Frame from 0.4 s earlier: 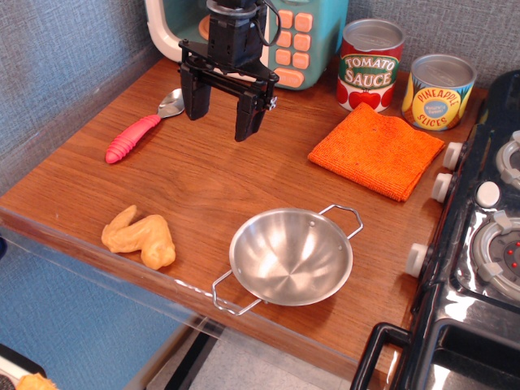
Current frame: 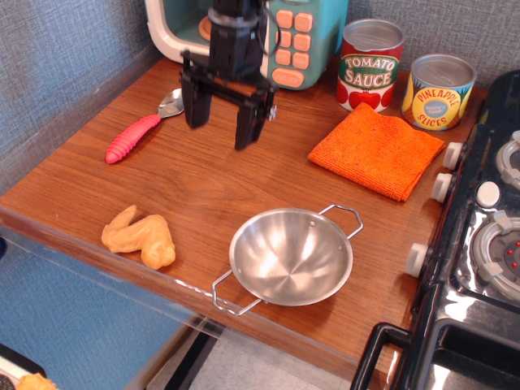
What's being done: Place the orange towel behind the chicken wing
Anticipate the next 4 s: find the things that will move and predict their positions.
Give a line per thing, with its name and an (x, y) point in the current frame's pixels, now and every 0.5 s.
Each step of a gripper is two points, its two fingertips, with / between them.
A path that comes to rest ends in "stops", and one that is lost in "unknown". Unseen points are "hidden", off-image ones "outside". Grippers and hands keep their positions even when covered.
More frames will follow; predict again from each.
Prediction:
orange towel: (377, 151) (380, 149) (384, 148) (382, 149) (376, 151) (292, 140) (219, 152) (210, 160) (210, 168)
black robot gripper: (195, 128)/(240, 149) (255, 134)/(303, 155) (316, 140)/(365, 160) (335, 146)/(385, 166) (328, 152)/(375, 172) (245, 145)/(291, 161) (172, 157)/(217, 171) (163, 154)/(208, 169) (163, 135)/(211, 152)

